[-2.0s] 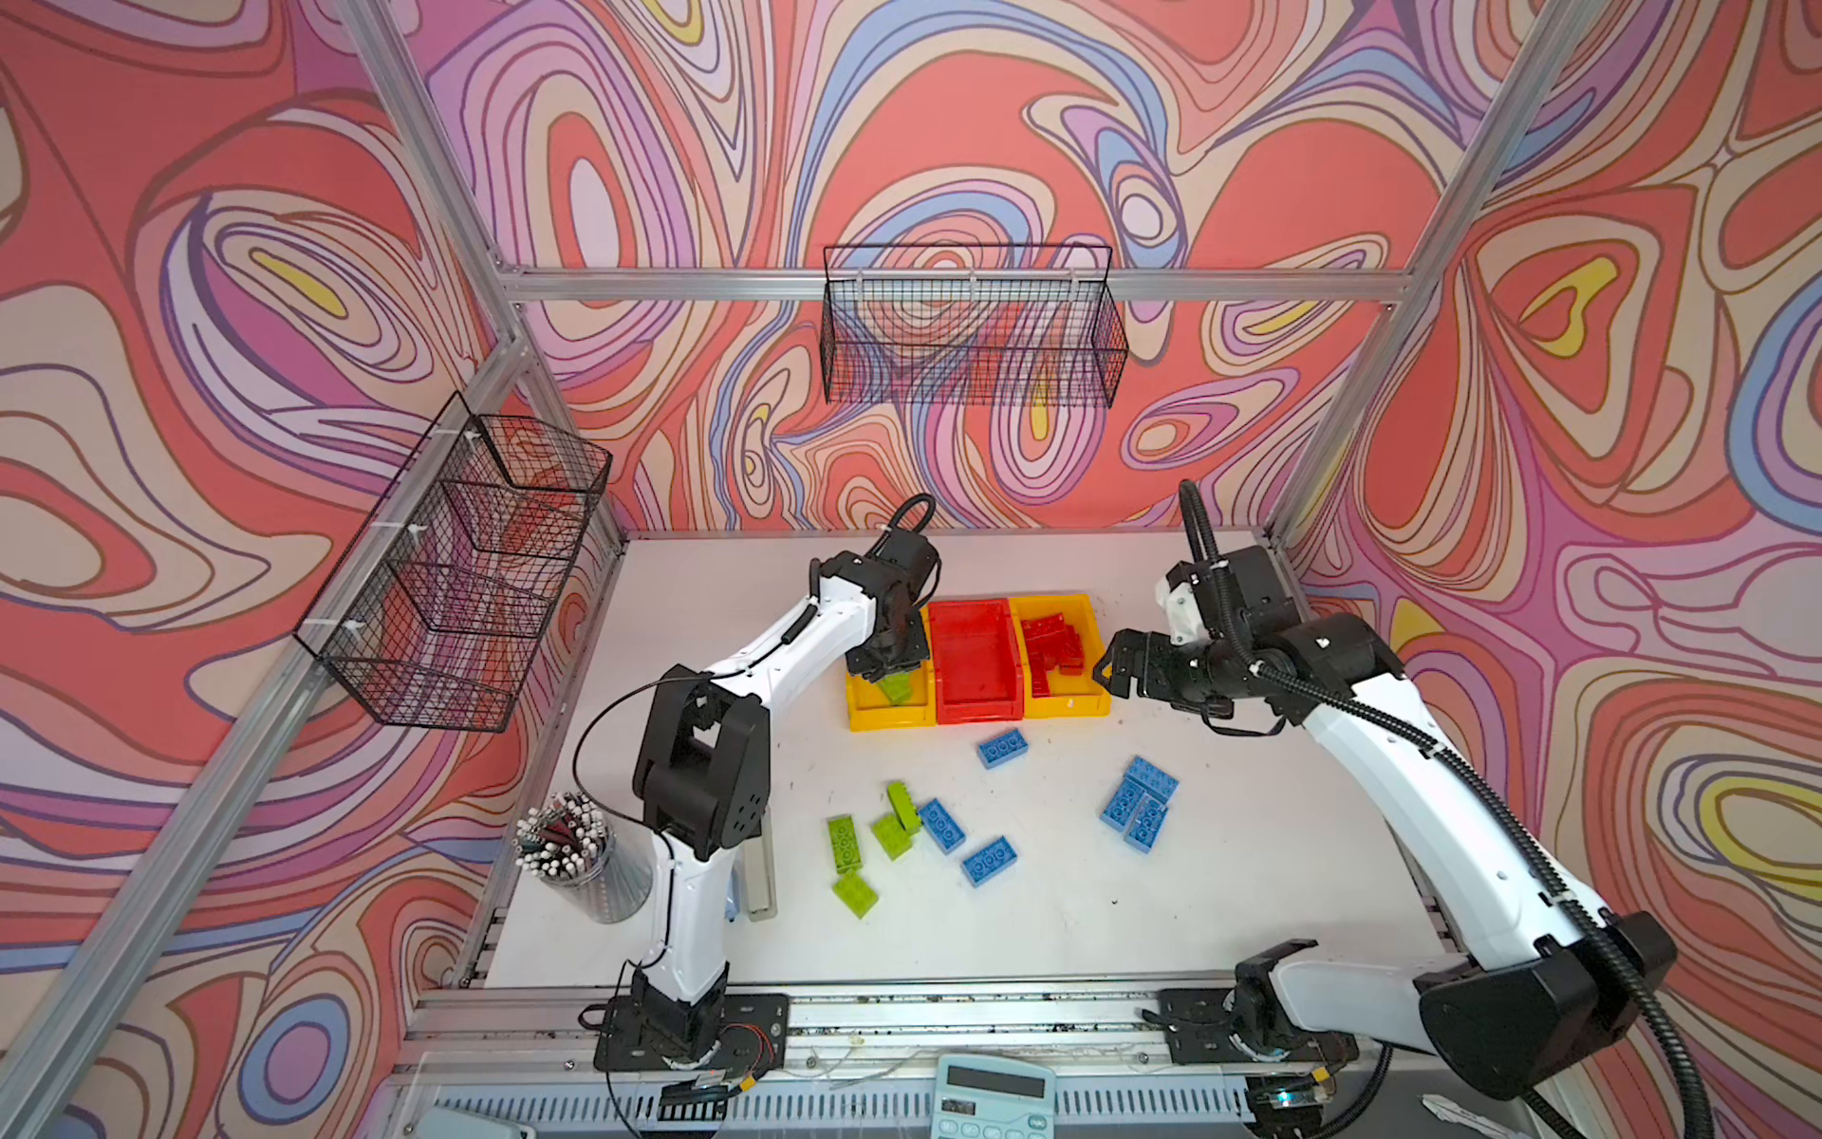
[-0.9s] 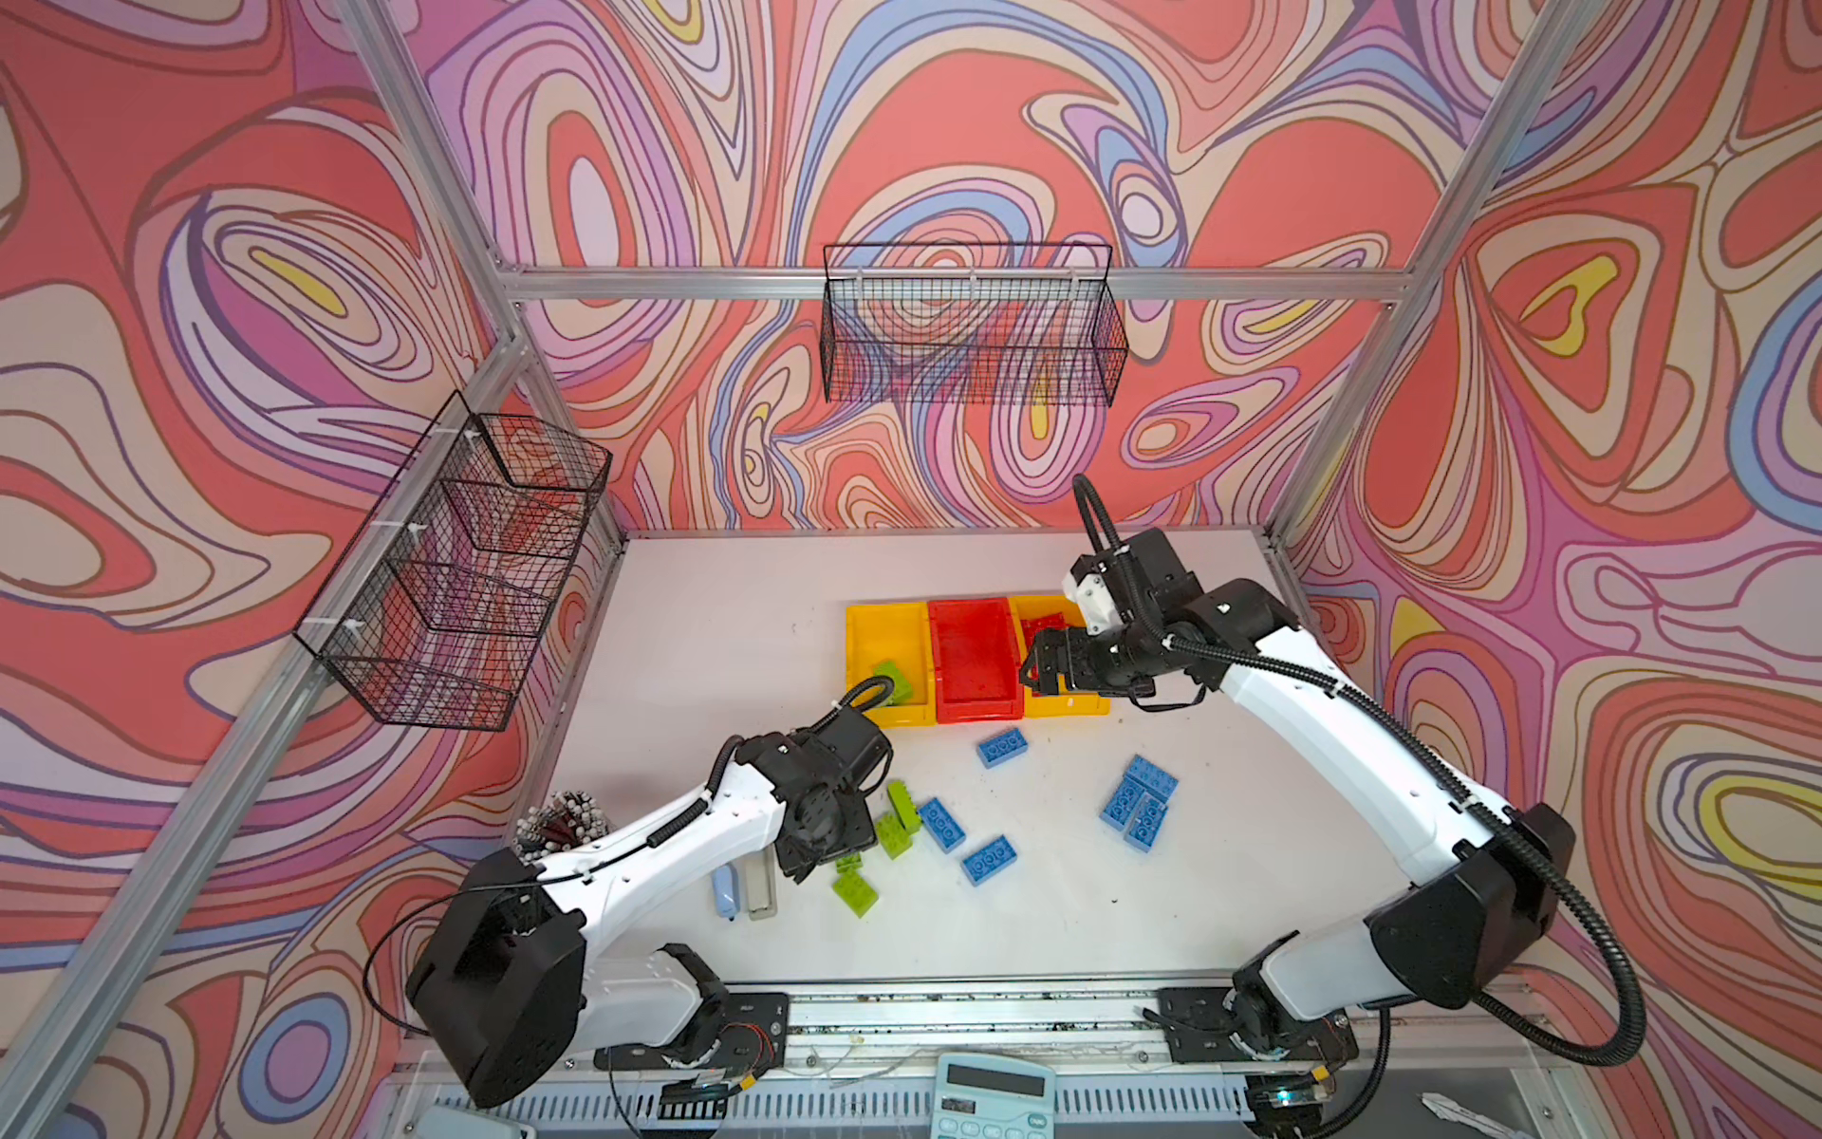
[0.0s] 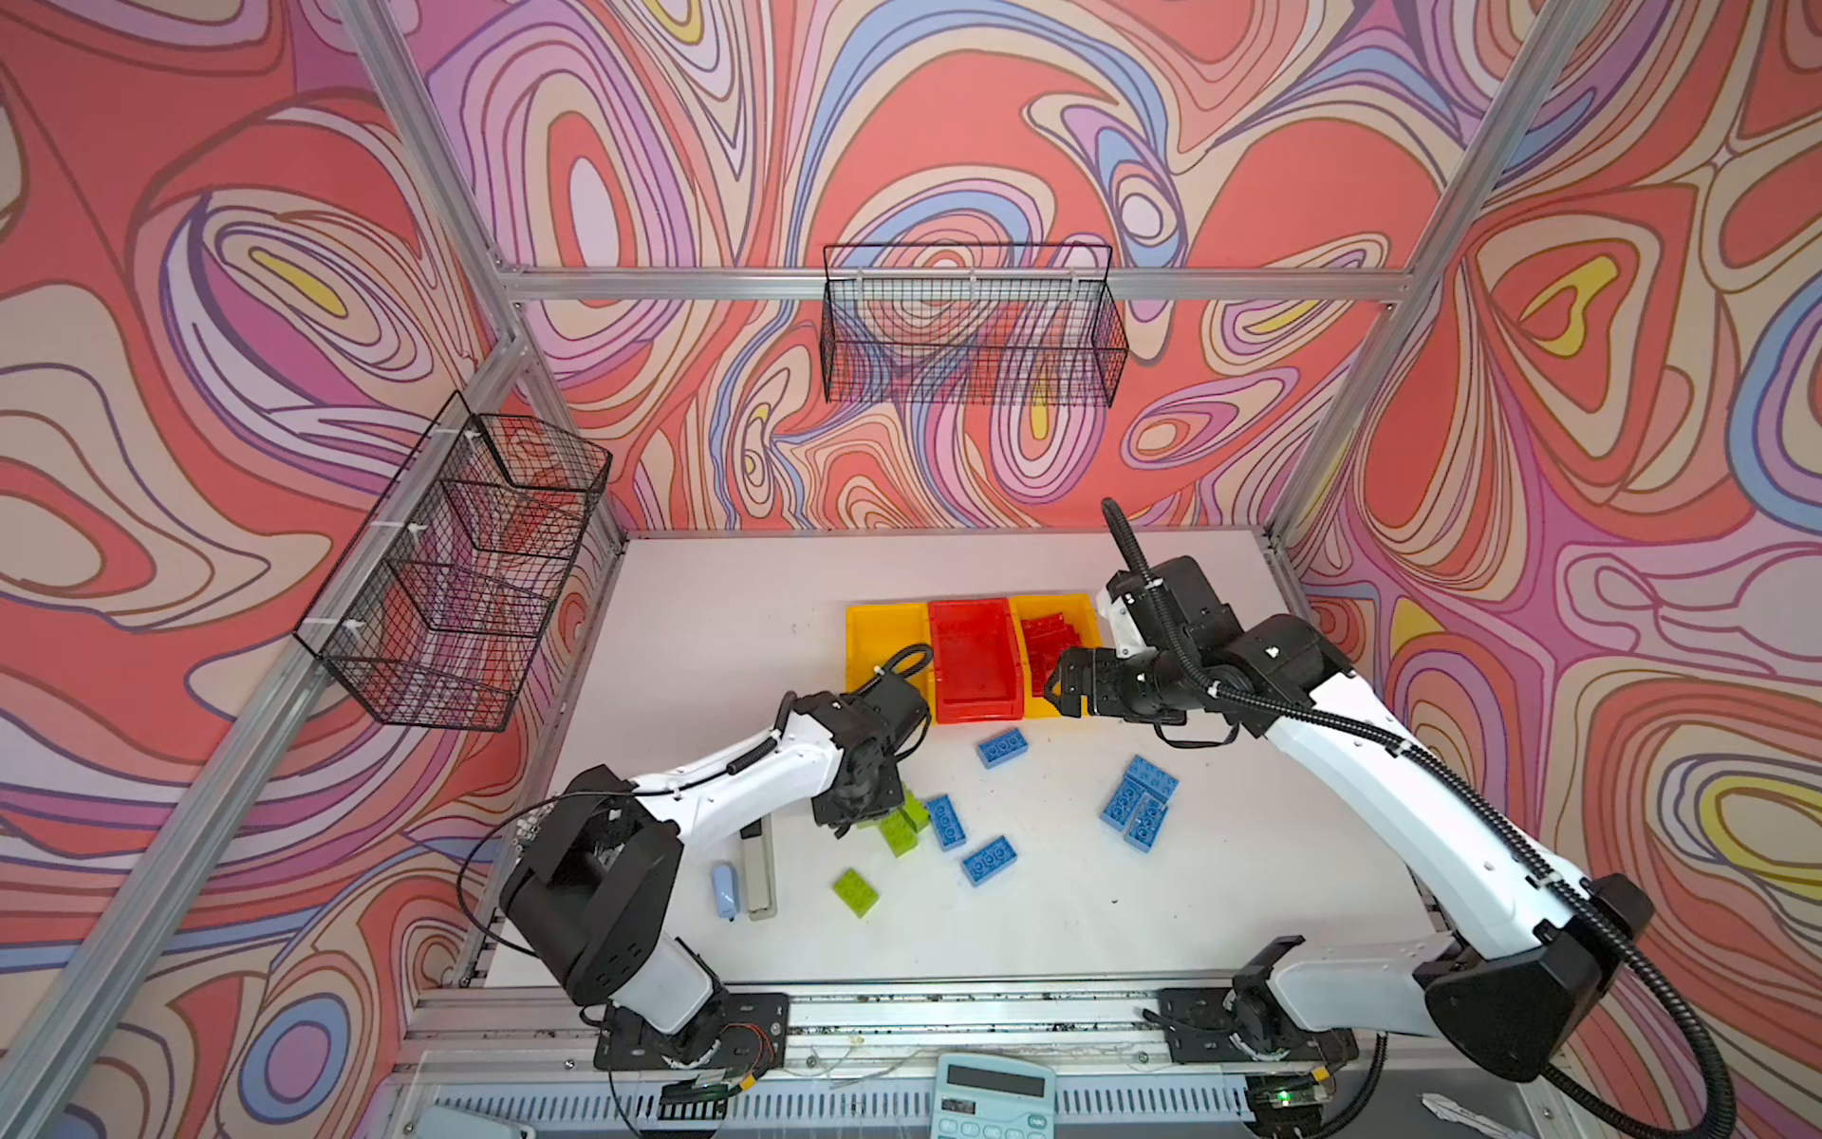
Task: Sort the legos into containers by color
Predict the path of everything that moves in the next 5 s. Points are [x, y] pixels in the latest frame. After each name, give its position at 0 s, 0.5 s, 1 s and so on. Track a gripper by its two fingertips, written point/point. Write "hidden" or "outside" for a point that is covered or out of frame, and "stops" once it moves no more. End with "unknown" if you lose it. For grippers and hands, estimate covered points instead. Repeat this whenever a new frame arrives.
green lego brick: [908, 809] [905, 806] [905, 806] [905, 806] [905, 806] [905, 803] [905, 794] hidden hidden [905, 658] [905, 658]
robot's left gripper: [854, 811]/[870, 807] [875, 683]/[890, 680] [867, 663]/[916, 652] [858, 777]/[911, 766] [883, 801]/[923, 792] [902, 795]/[919, 791] [903, 756]/[910, 755] [886, 640]/[894, 637] [863, 664]/[901, 654] [846, 811]/[887, 799] [868, 833]/[906, 819]
robot's right gripper: [1047, 691]/[1117, 698] [1040, 680]/[1109, 689] [1050, 719]/[1116, 723] [1083, 726]/[1152, 728] [1102, 732]/[1174, 739] [1112, 736]/[1184, 742] [1105, 733]/[1176, 738] [1104, 727]/[1175, 730] [1111, 725]/[1183, 728] [1102, 748]/[1170, 747] [1096, 751]/[1165, 754]

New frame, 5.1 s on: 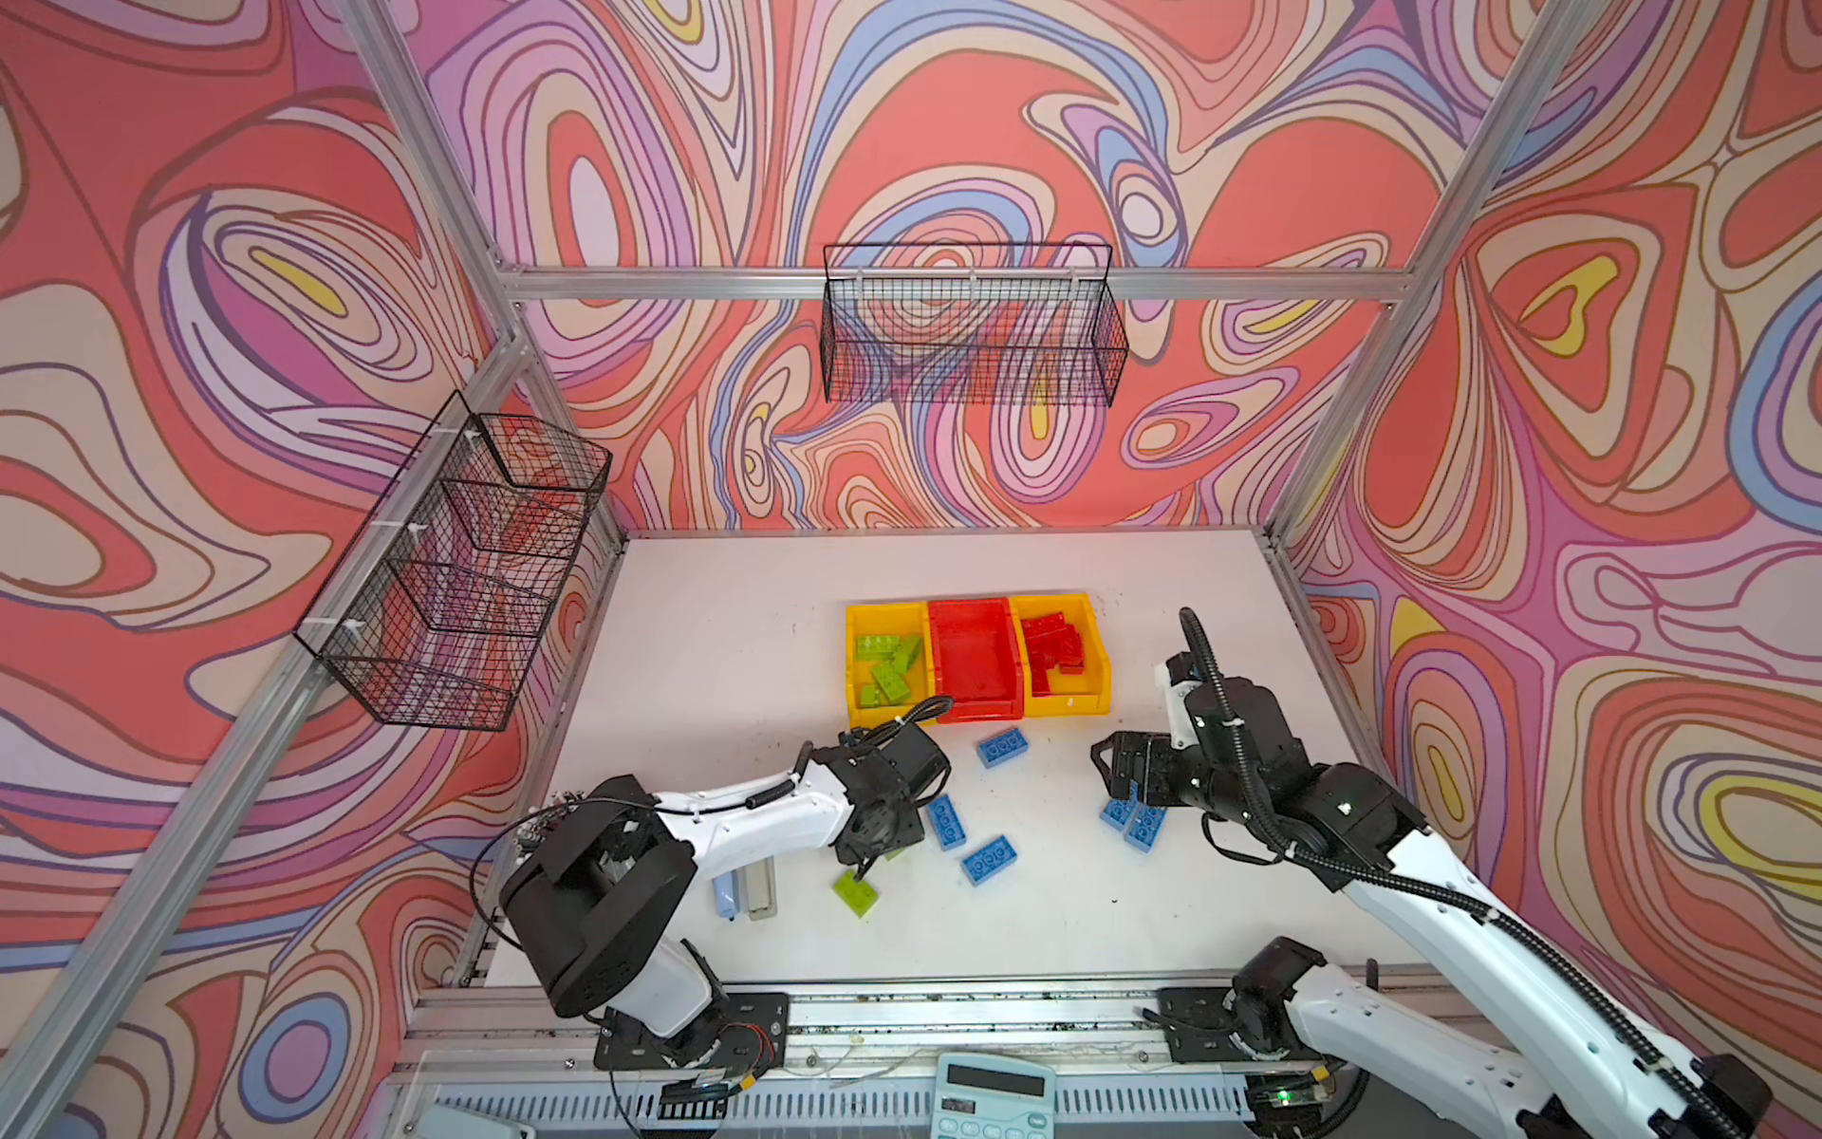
green lego brick: [854, 891] [854, 891] [854, 891] [854, 891] [854, 891] [854, 891] hidden hidden hidden hidden [874, 669]
robot's left gripper: [866, 840]/[904, 827] [880, 834]/[892, 830] [889, 712]/[901, 709] [868, 655]/[899, 645] [835, 734]/[875, 719] [817, 862]/[863, 845] [828, 906]/[873, 887] [831, 911]/[878, 890] [848, 888]/[862, 883] [858, 747]/[870, 742] [877, 660]/[897, 654]

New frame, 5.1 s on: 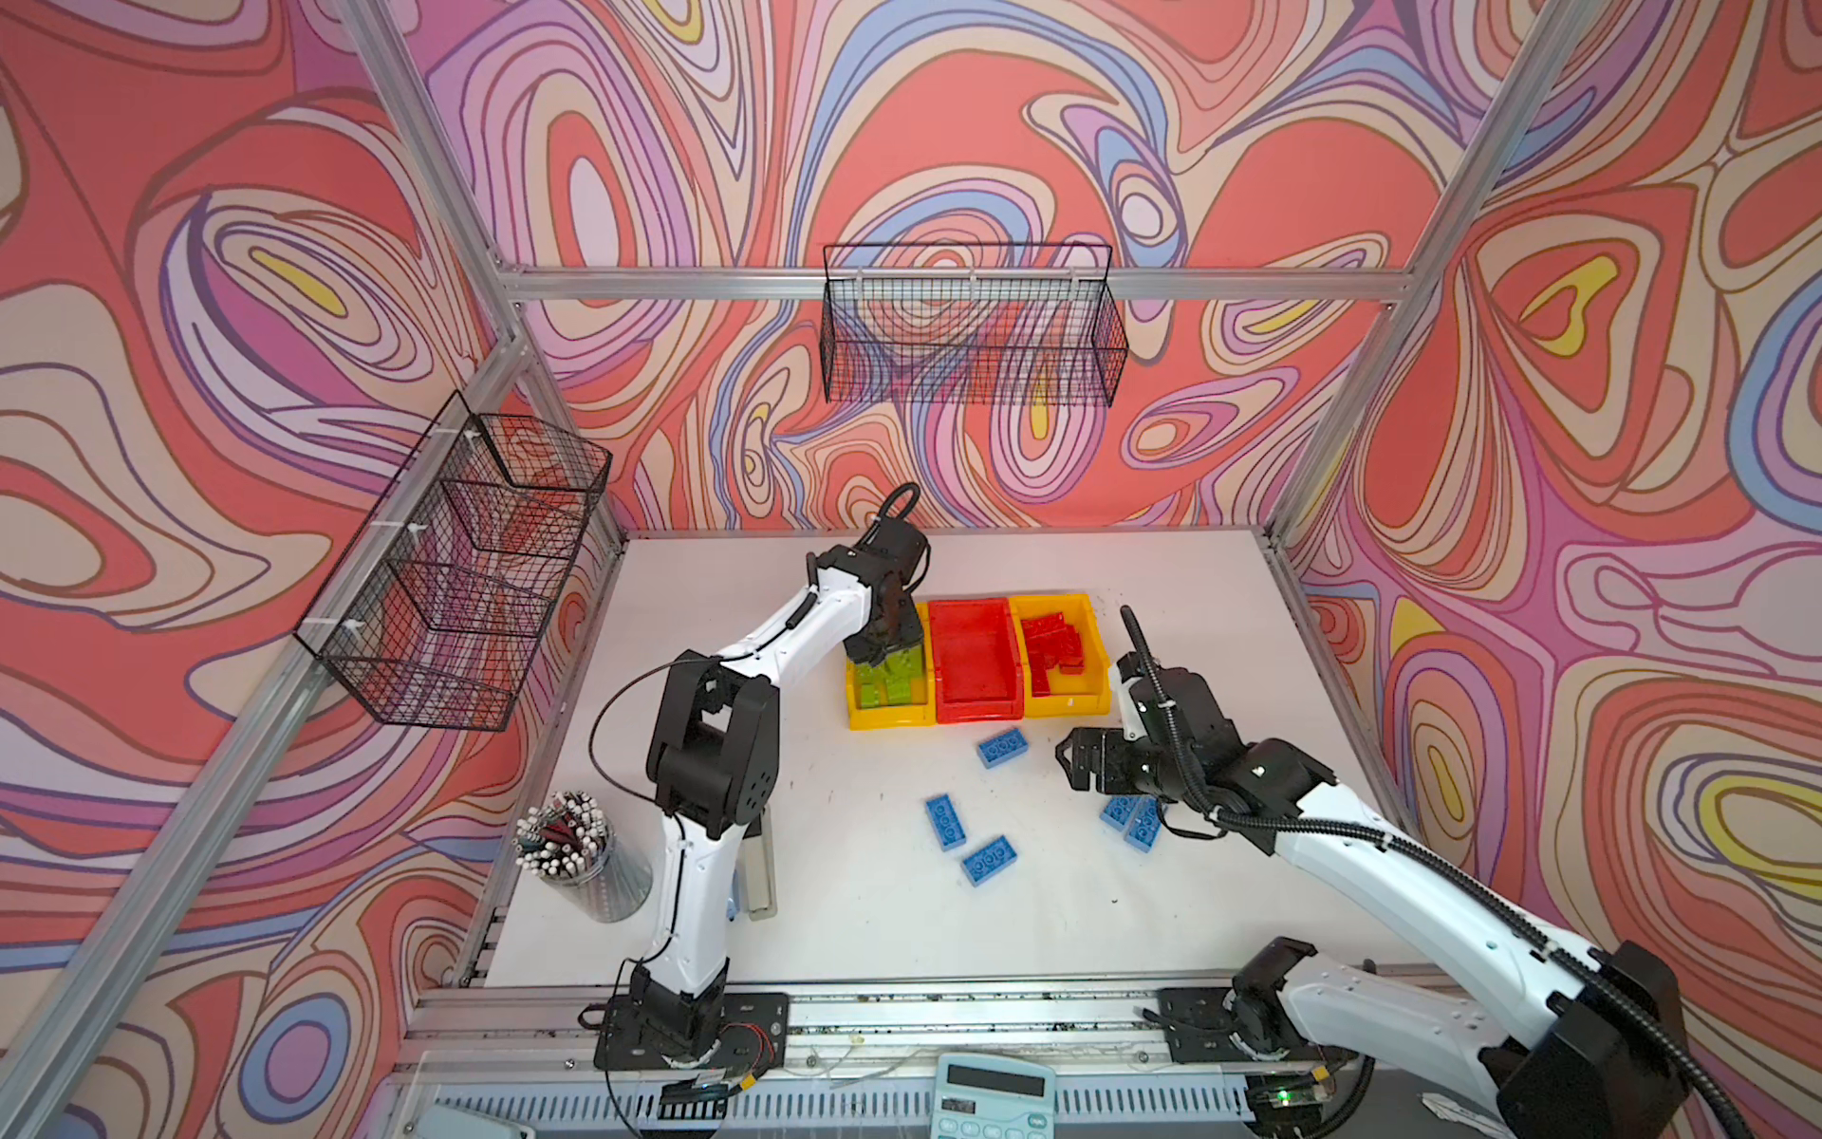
blue lego brick: [1002, 746] [1002, 746] hidden hidden hidden hidden hidden hidden hidden hidden [979, 678]
robot's left gripper: [873, 650]/[906, 640] [839, 688]/[897, 667] [812, 783]/[874, 762] [800, 791]/[862, 773] [790, 811]/[853, 792] [793, 810]/[855, 792] [784, 816]/[847, 798] [782, 814]/[846, 794] [794, 868]/[857, 853] [787, 878]/[845, 860] [788, 882]/[849, 864]
robot's right gripper: [1058, 751]/[1123, 752] [1013, 765]/[1077, 758] [985, 757]/[1047, 745] [961, 747]/[1020, 732] [973, 748]/[1014, 738] [969, 696]/[1011, 688] [951, 658]/[990, 649] [951, 647]/[1008, 635] [930, 797]/[976, 778] [923, 835]/[956, 823] [922, 827]/[941, 821]

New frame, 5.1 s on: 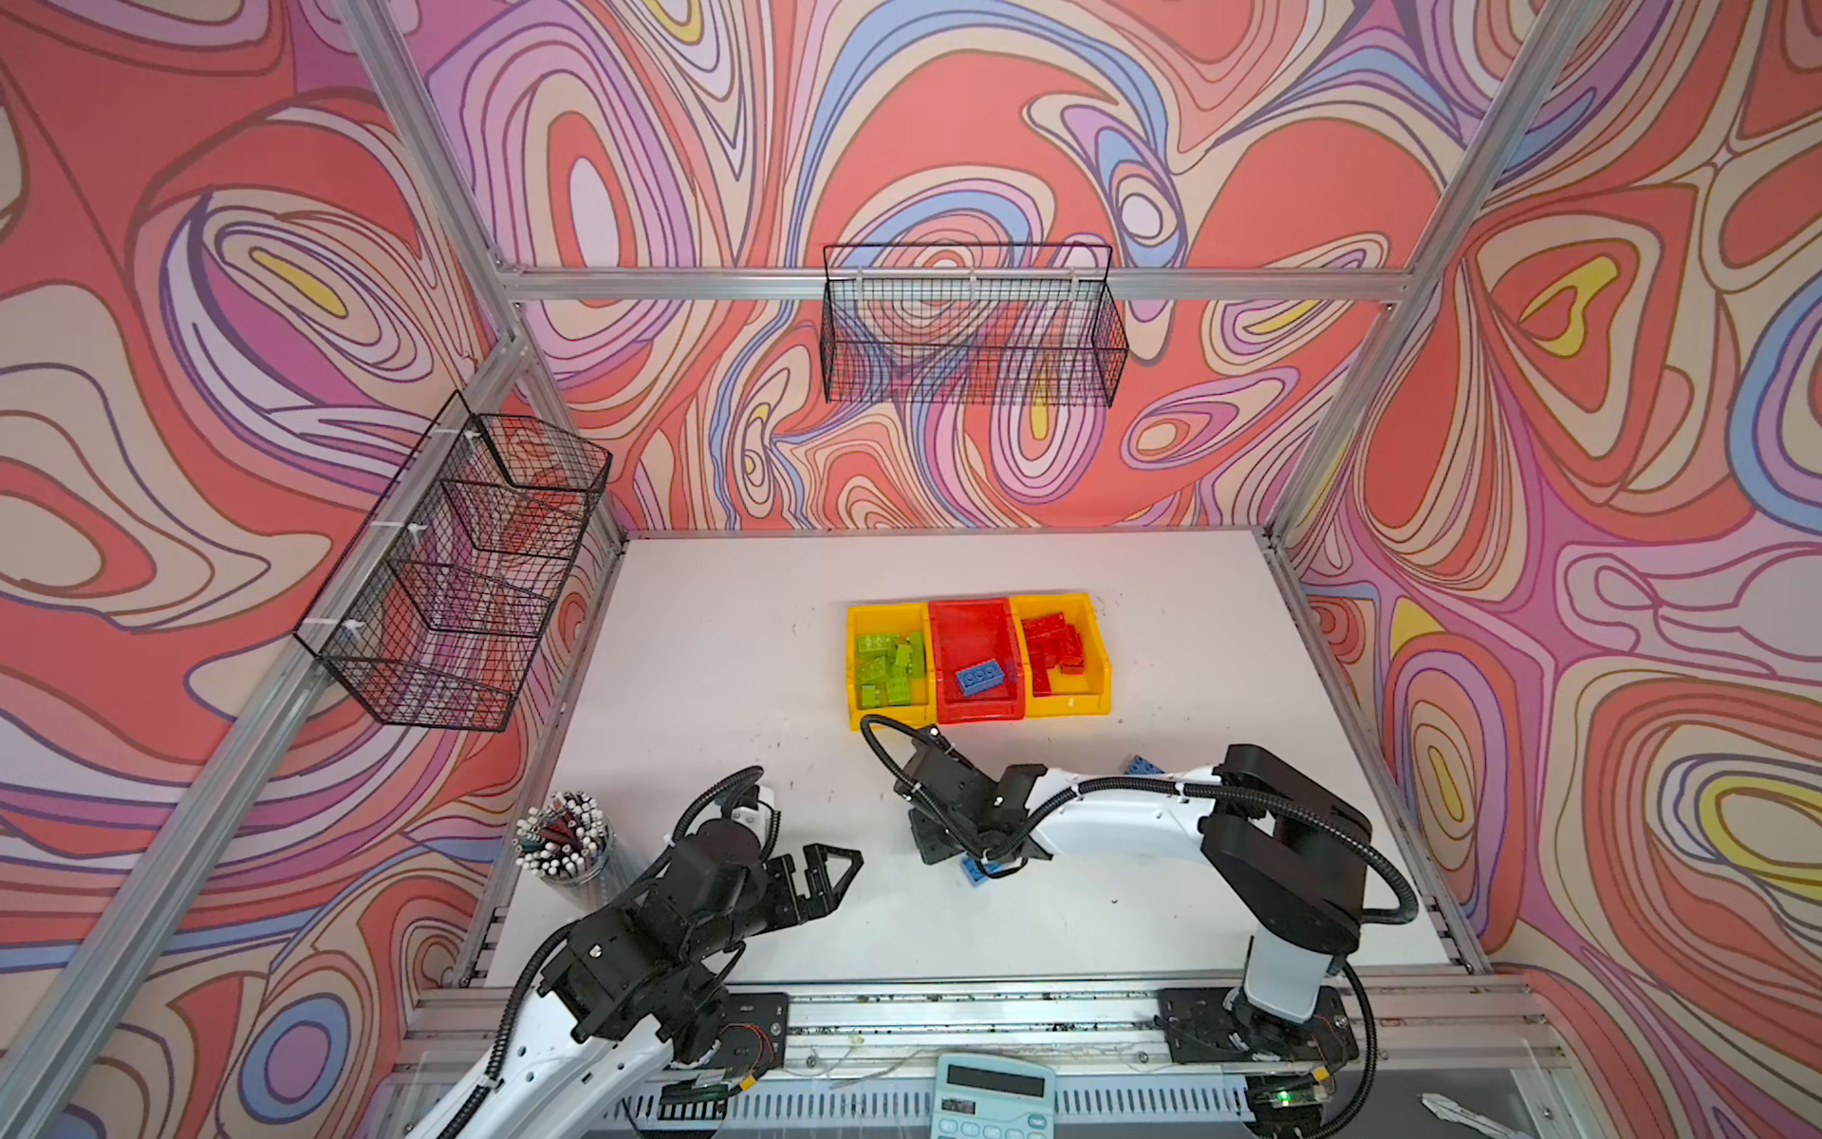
blue lego brick: [988, 860] [988, 860] [988, 860] [988, 860] hidden hidden hidden hidden hidden [959, 635] [959, 635]
robot's left gripper: [790, 881]/[851, 863] [813, 850]/[877, 838] [831, 818]/[896, 809] [843, 817]/[907, 811] [847, 876]/[905, 881] [843, 885]/[900, 888] [841, 889]/[900, 891] [839, 881]/[901, 886] [873, 838]/[939, 848] [891, 814]/[957, 828] [914, 830]/[976, 853]
robot's right gripper: [923, 826]/[941, 819] [954, 690]/[973, 686] [961, 645]/[985, 640] [963, 673]/[1018, 659] [964, 849]/[1025, 821] [960, 877]/[1021, 846] [966, 870]/[1004, 851] [958, 750]/[999, 738] [953, 658]/[991, 650] [950, 637]/[1007, 624] [1064, 725]/[1127, 722]

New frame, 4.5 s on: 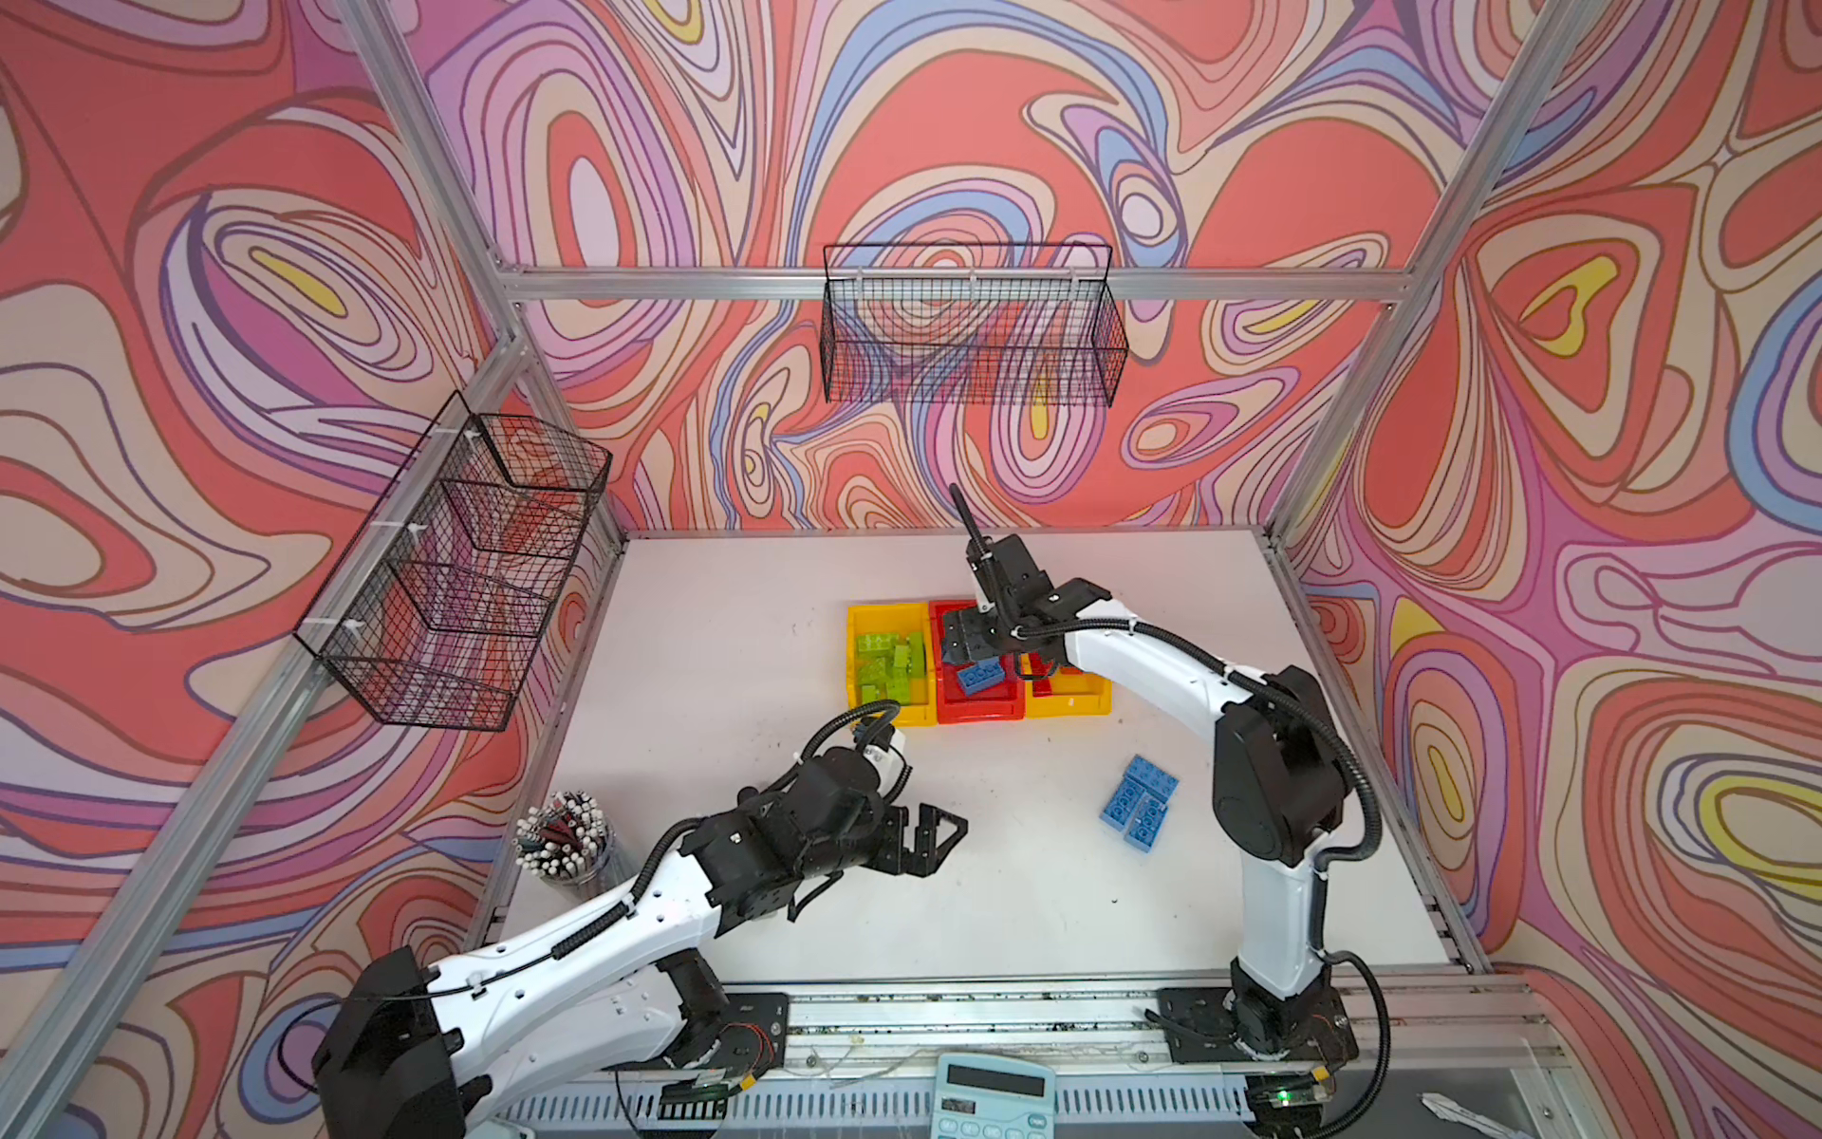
blue lego brick: [1150, 777] hidden hidden hidden hidden hidden hidden [974, 652] stops
robot's left gripper: [891, 814]/[957, 828] [913, 829]/[976, 853] [964, 857]/[1027, 892] [959, 847]/[1021, 883] [957, 845]/[1020, 884] [946, 842]/[1009, 879] [900, 849]/[965, 879] [883, 841]/[951, 867] [910, 841]/[978, 869] [947, 852]/[1011, 882] [935, 858]/[997, 886]
robot's right gripper: [950, 637]/[1007, 624] [1064, 725]/[1127, 722] [1122, 751]/[1191, 774] [1121, 761]/[1184, 793] [1134, 768]/[1175, 789] [1112, 713]/[1153, 731] [988, 633]/[1028, 639] [946, 623]/[995, 625] [1001, 650]/[1059, 652] [1080, 761]/[1147, 765] [1071, 771]/[1134, 777]

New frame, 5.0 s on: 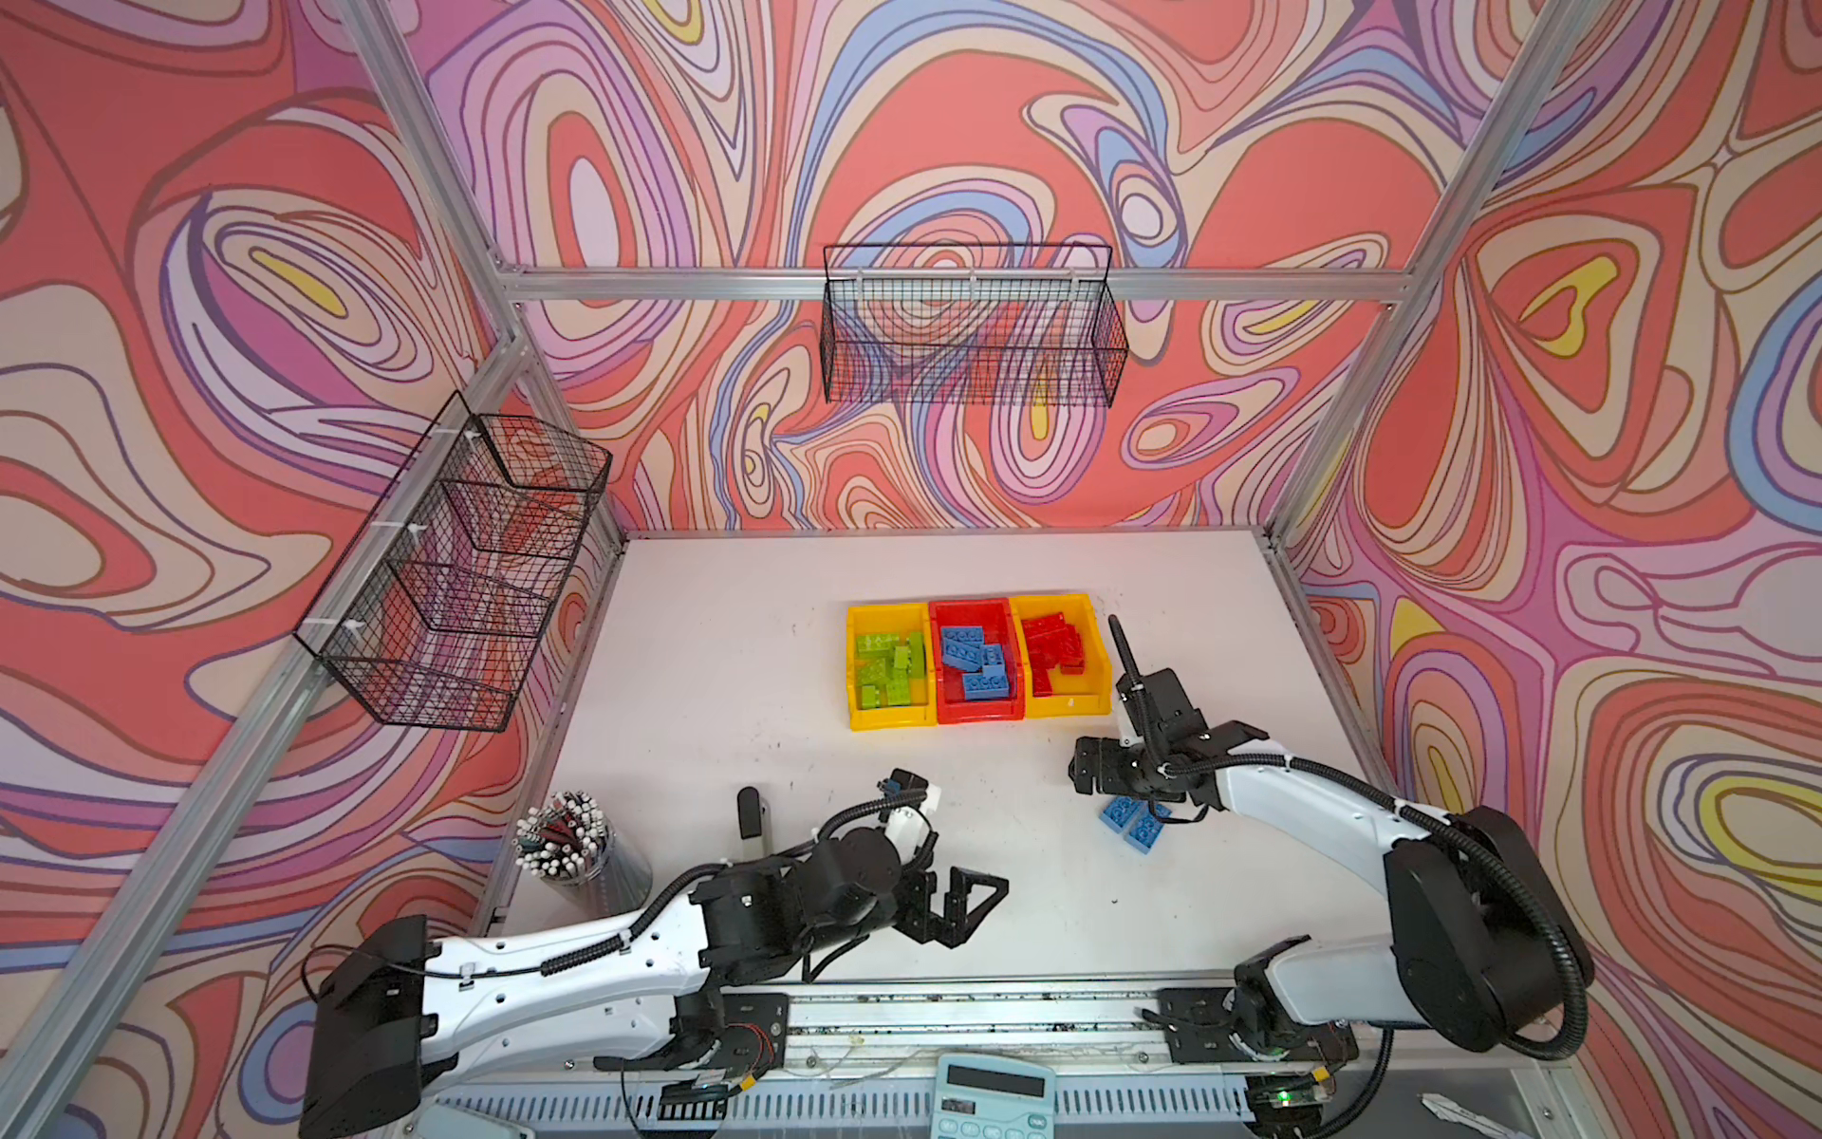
blue lego brick: [1125, 806] [1113, 817] hidden hidden hidden hidden [979, 646] stops
robot's left gripper: [935, 858]/[997, 886] [924, 863]/[986, 892] [906, 857]/[966, 885] [882, 859]/[942, 886] [869, 868]/[934, 895] [849, 860]/[916, 885] [868, 855]/[936, 882] [949, 851]/[1014, 887] [961, 853]/[1023, 891] [937, 859]/[998, 896] [917, 850]/[980, 885]
robot's right gripper: [1071, 771]/[1134, 777] [1072, 785]/[1134, 796] [1054, 822]/[1117, 825] [1068, 827]/[1111, 827] [991, 682]/[1033, 680] [959, 634]/[1006, 632] [991, 650]/[1048, 647] [1112, 782]/[1173, 792] [1132, 818]/[1186, 837] [1142, 826]/[1165, 834] [1093, 708]/[1112, 713]

